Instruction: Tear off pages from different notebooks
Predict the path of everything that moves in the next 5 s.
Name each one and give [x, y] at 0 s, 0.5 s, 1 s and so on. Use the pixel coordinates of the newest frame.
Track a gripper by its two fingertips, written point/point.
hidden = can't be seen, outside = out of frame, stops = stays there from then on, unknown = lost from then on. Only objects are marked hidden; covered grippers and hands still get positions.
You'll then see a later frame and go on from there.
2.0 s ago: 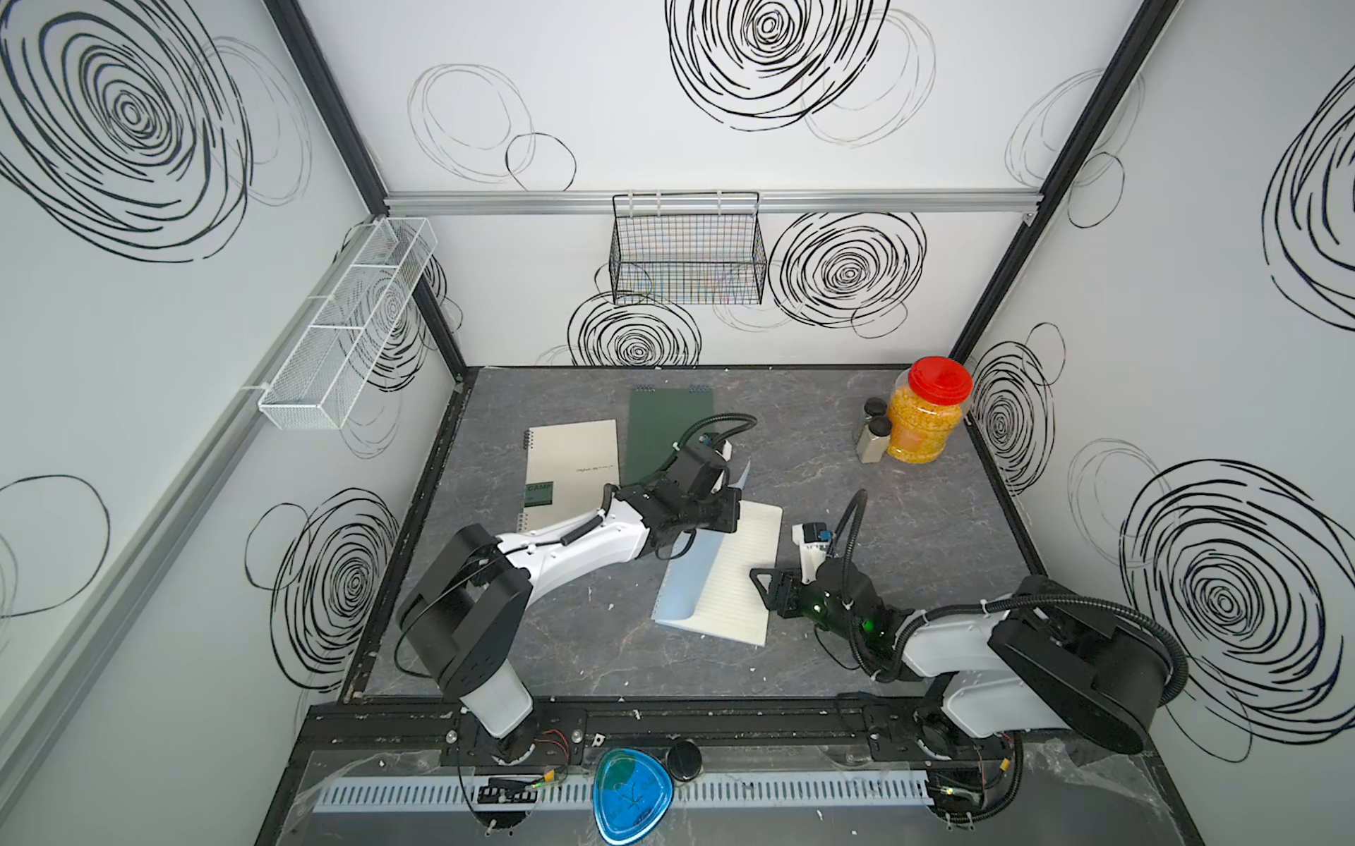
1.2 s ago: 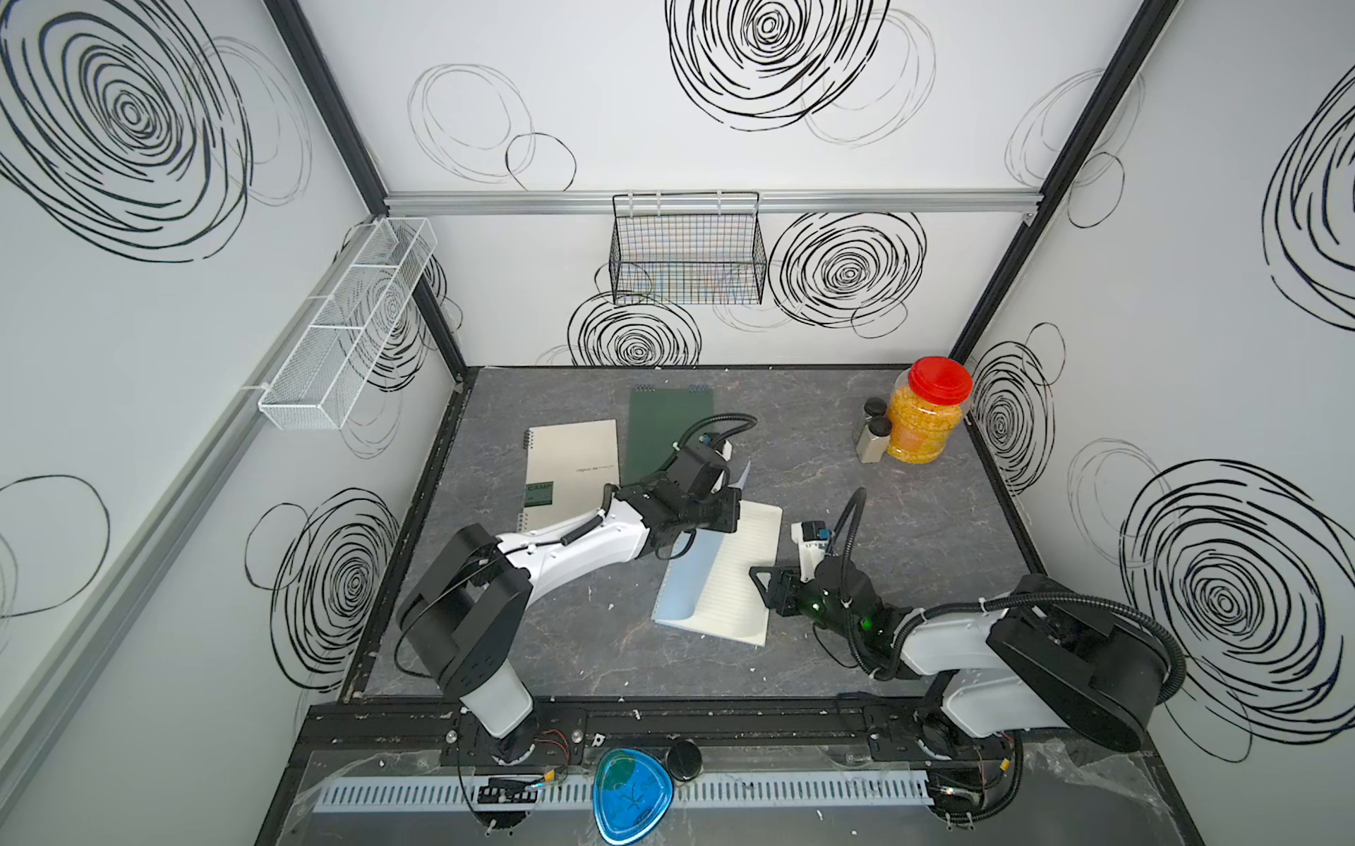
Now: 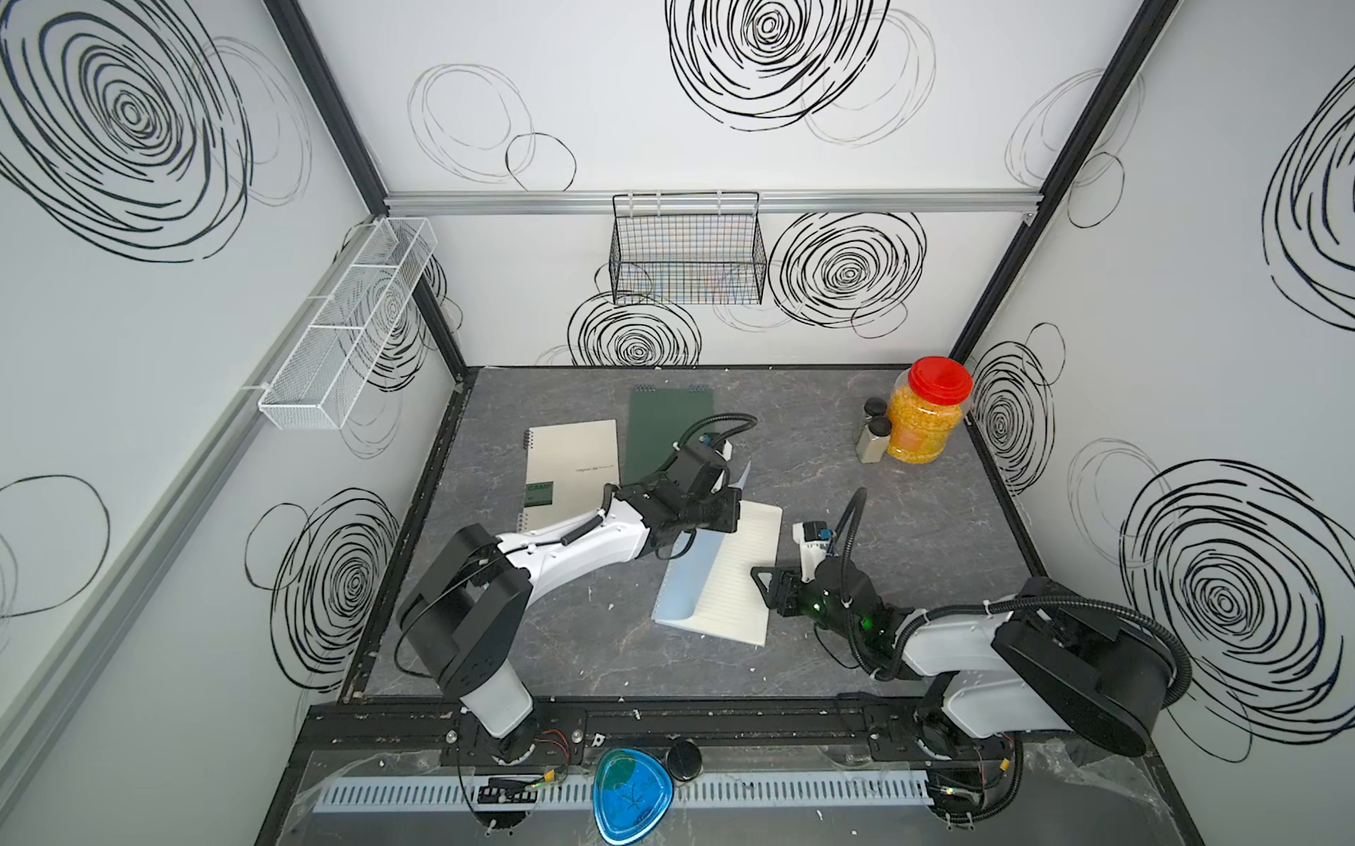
robot's left gripper: [737, 505]/[738, 505] [737, 505]/[738, 505] [737, 505]/[738, 505] [737, 505]/[738, 505] [737, 505]/[738, 505] [737, 505]/[738, 505] [737, 505]/[738, 505] [737, 504]/[738, 504] [727, 492]/[728, 492] [670, 483]/[670, 483] [636, 493]/[637, 493]
robot's right gripper: [752, 571]/[774, 570] [752, 570]/[774, 569] [746, 567]/[768, 566] [744, 569]/[765, 570] [746, 570]/[768, 575] [745, 559]/[769, 567] [745, 546]/[768, 555] [744, 541]/[765, 551] [747, 546]/[752, 549] stops

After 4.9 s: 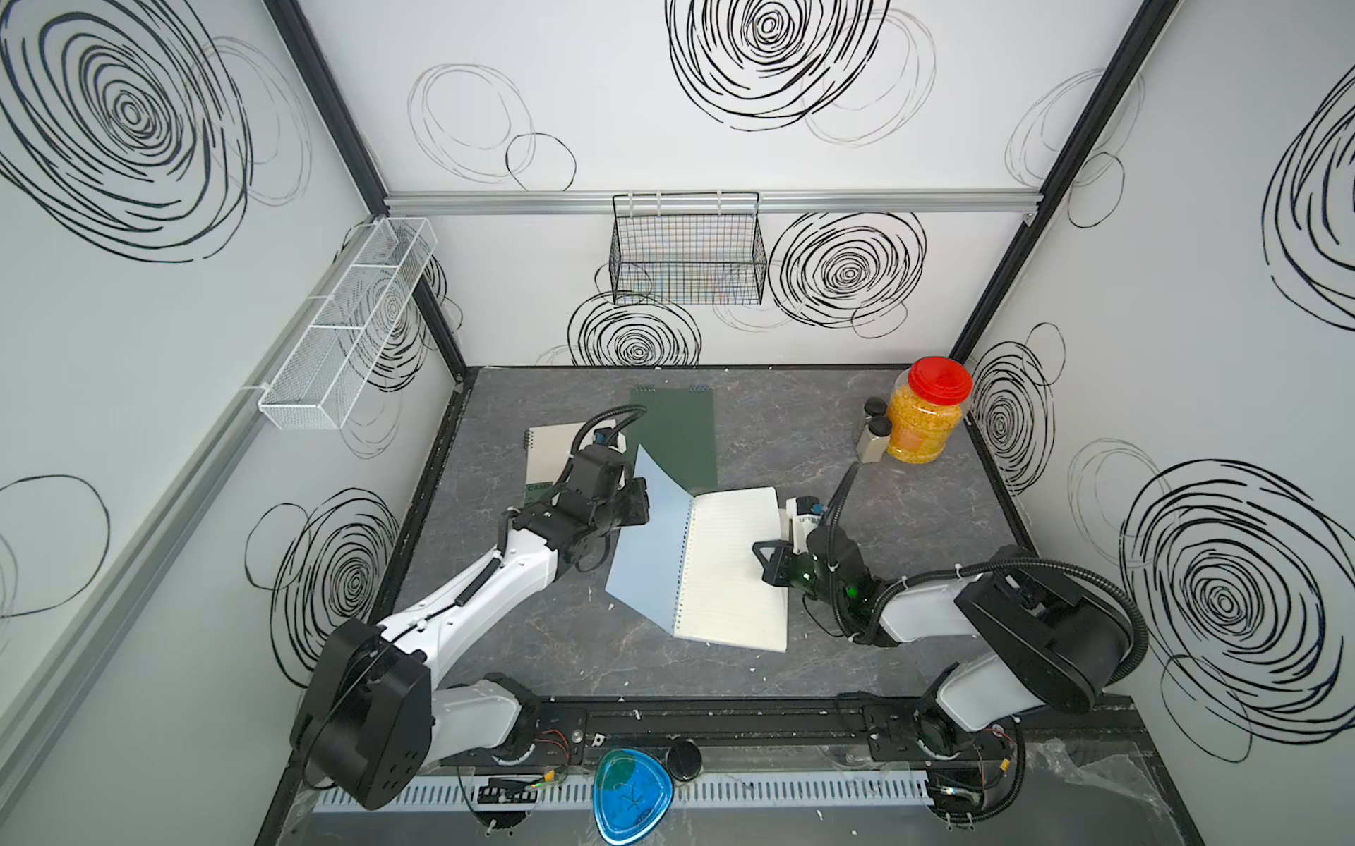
light blue spiral notebook: [699, 560] [701, 563] [705, 565] [705, 558] [701, 548] [703, 558] [721, 554] [739, 556] stops
cream notebook page: [733, 569] [749, 571] [760, 573] [775, 569] [798, 563] [830, 558] [867, 527] [903, 533] stops
robot's left gripper: [639, 491]/[640, 491] [622, 509]/[623, 509] [623, 514]/[623, 514] [626, 518]/[627, 518] [619, 512]/[620, 512] [619, 513]/[620, 513] [665, 488]/[666, 488] [693, 492]/[710, 493] [721, 496]/[738, 497] [707, 512]/[734, 515] [663, 562]/[690, 563]
robot's right gripper: [755, 545]/[756, 545] [769, 551]/[770, 551] [780, 551]/[782, 551] [796, 555]/[798, 556] [827, 552]/[829, 552] [852, 549]/[853, 550] [890, 513]/[891, 514] [926, 525]/[928, 526] stops

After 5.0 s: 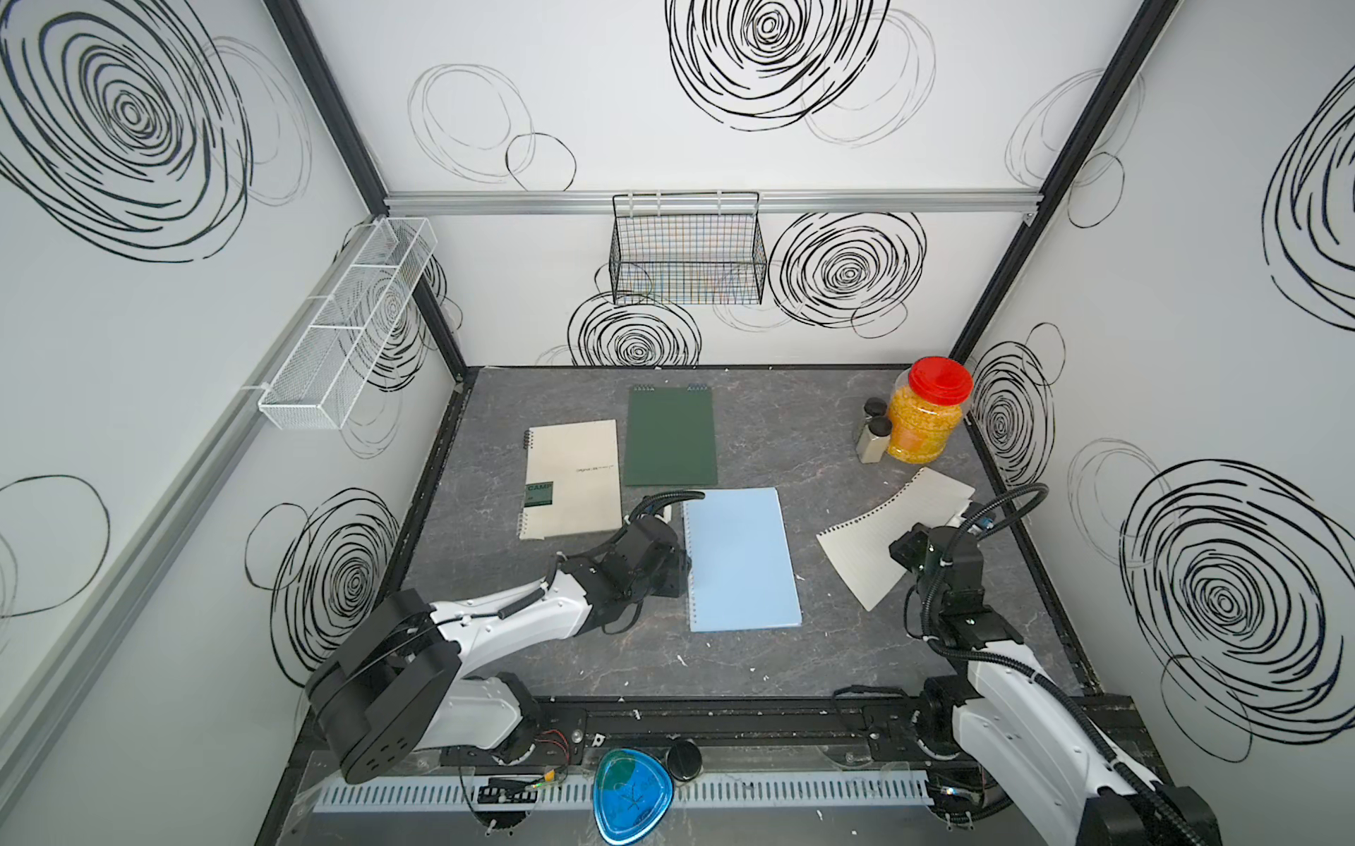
light blue spiral notebook: [741, 558] [741, 558] [765, 549] [795, 536] [800, 533] [800, 531] [800, 529] [800, 510] [806, 467] [807, 454] [807, 453]
cream notebook page: [893, 537] [891, 537] [894, 537] [912, 539] [933, 541] [932, 548] stops
robot's left gripper: [663, 562]/[690, 563] [671, 584]/[698, 586] [705, 568]/[720, 569] [748, 530]/[759, 529] [729, 538]/[754, 542] [776, 579]/[800, 604] [776, 588]/[797, 620] [777, 555]/[796, 576] [789, 511]/[811, 527] [796, 495]/[820, 509] [792, 510]/[817, 526]
robot's right gripper: [917, 526]/[918, 527] [915, 525]/[916, 526] [914, 524]/[916, 525] [921, 523]/[923, 525] [956, 540]/[957, 542] [948, 541]/[950, 542] [948, 541]/[949, 542] [946, 540]/[948, 541] [946, 539]/[948, 541] [956, 540]/[957, 542] [965, 571]/[966, 572]

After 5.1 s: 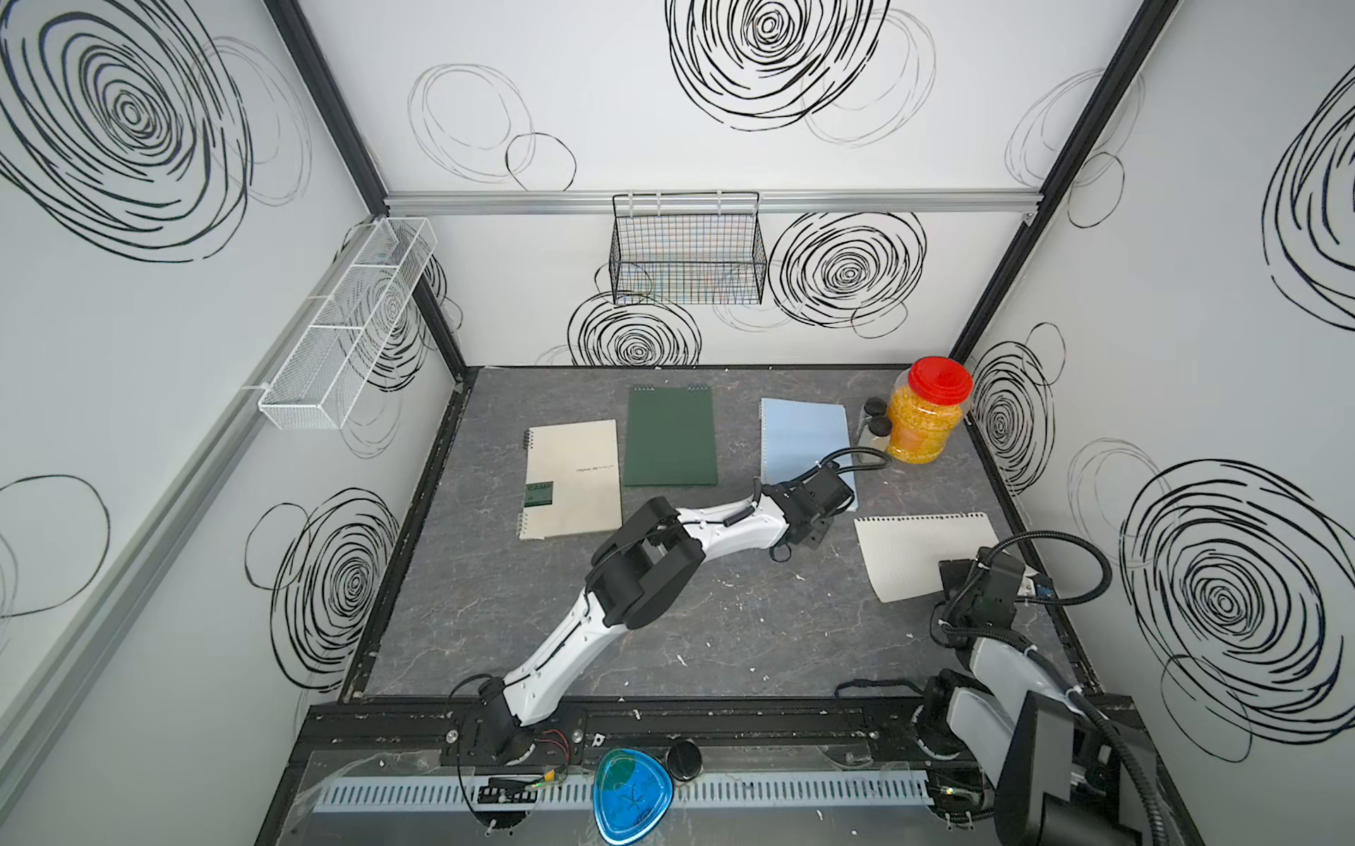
cream notebook page: [938, 556] [932, 544] [921, 525] [940, 522] [927, 527] stops
robot's left gripper: [792, 508]/[817, 524] [797, 488]/[821, 499] [788, 512]/[814, 525] [749, 521]/[781, 535] [638, 518]/[680, 524] [577, 531]/[624, 528] [570, 543]/[619, 538] [583, 535]/[629, 526] [615, 492]/[656, 485] [626, 462]/[663, 456] [625, 461]/[660, 456]
robot's right gripper: [961, 570]/[962, 572] [961, 559]/[962, 562] [954, 536]/[954, 538] [969, 522]/[969, 524] [956, 505]/[964, 553] [946, 527]/[958, 582] [925, 533]/[947, 586] [829, 502]/[863, 532] [767, 484]/[797, 501] [737, 460]/[766, 473] [720, 450]/[748, 461]

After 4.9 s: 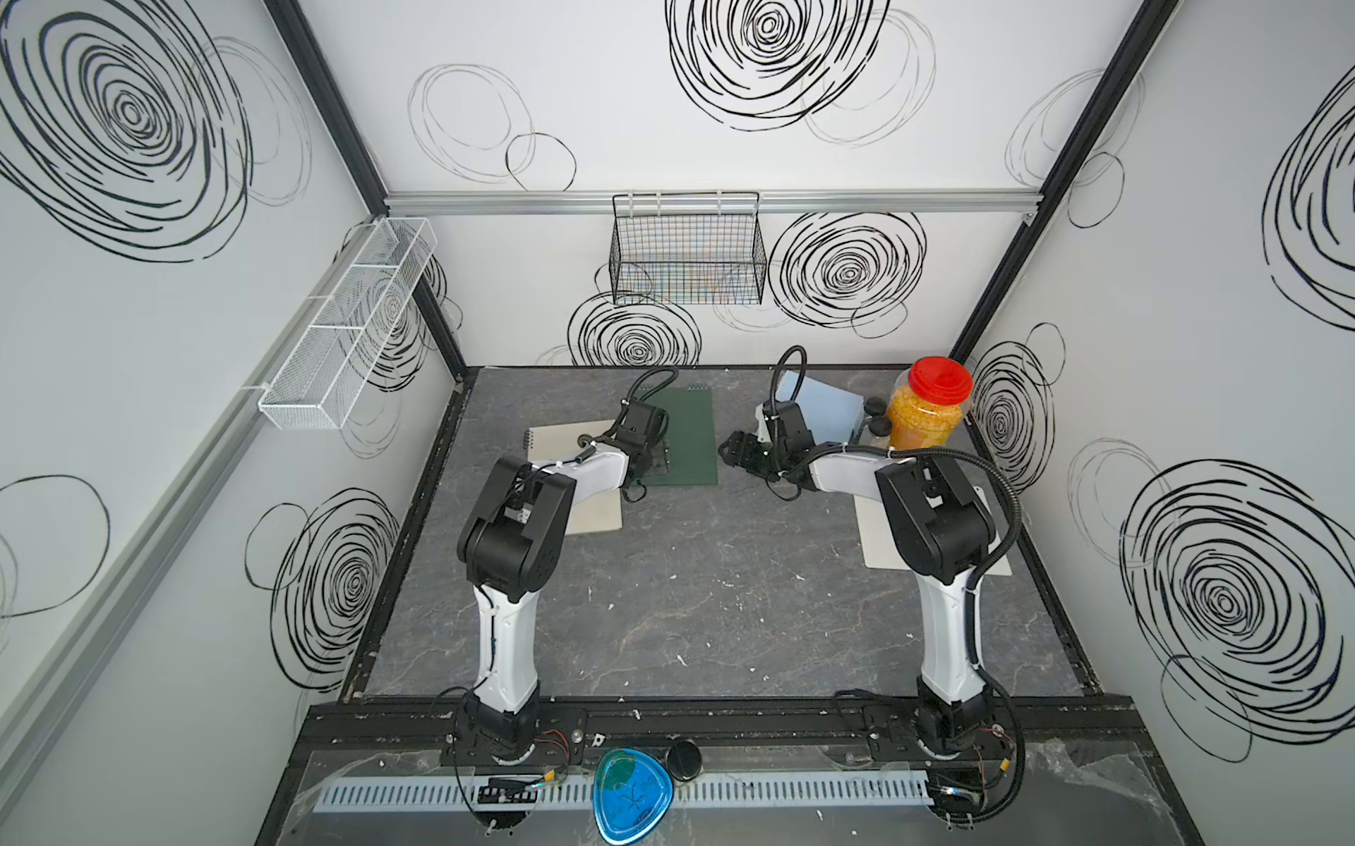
dark green notebook: [671, 436] [671, 436] [671, 436] [671, 436] [671, 436] [672, 436] [679, 450] [697, 488] [724, 527] stops
robot's left gripper: [627, 461]/[662, 456] [619, 466]/[654, 460] [617, 467]/[651, 461] [616, 466]/[651, 459] [617, 465]/[653, 456] [629, 459]/[665, 450] [634, 464]/[670, 455] [658, 522]/[697, 517] [708, 580]/[752, 585] [715, 564]/[764, 571] [648, 493]/[696, 489]
robot's right gripper: [720, 449]/[747, 460] [760, 457]/[786, 473] [793, 453]/[818, 472] [717, 454]/[745, 466] [702, 451]/[728, 463] [695, 446]/[720, 458] [698, 450]/[721, 462] [725, 499]/[751, 510] [766, 528]/[793, 542] [819, 512]/[847, 537] [822, 545]/[847, 575]

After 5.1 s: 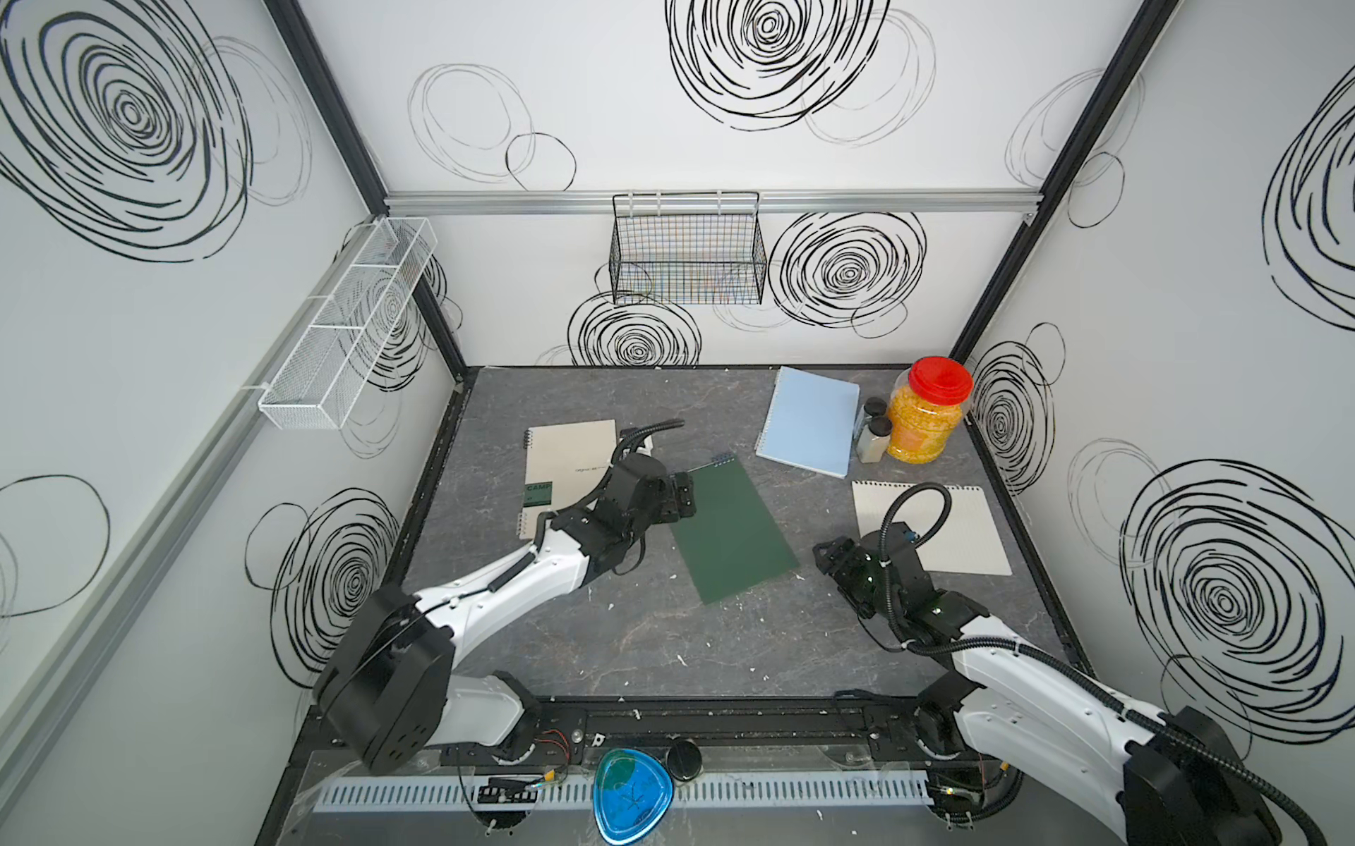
dark green notebook: [724, 527] [730, 534] [738, 542] [749, 552] [765, 563] [766, 563] [763, 563] [760, 563] stops
robot's left gripper: [644, 487]/[692, 482] [664, 458]/[705, 454] [670, 475]/[707, 472] [680, 529]/[719, 529] [681, 572]/[723, 577] [664, 560]/[708, 561] [665, 561]/[708, 562] [665, 561]/[709, 562] [662, 558]/[706, 558] [665, 558]/[709, 558] [677, 562]/[721, 566]
robot's right gripper: [815, 548]/[840, 578] [788, 576]/[813, 604] [782, 571]/[805, 600] [803, 555]/[824, 587] [829, 549]/[853, 580] [818, 555]/[843, 579] [809, 561]/[833, 581] [811, 561]/[831, 577] [809, 555]/[825, 568] [802, 544]/[810, 552] [789, 530]/[797, 539]

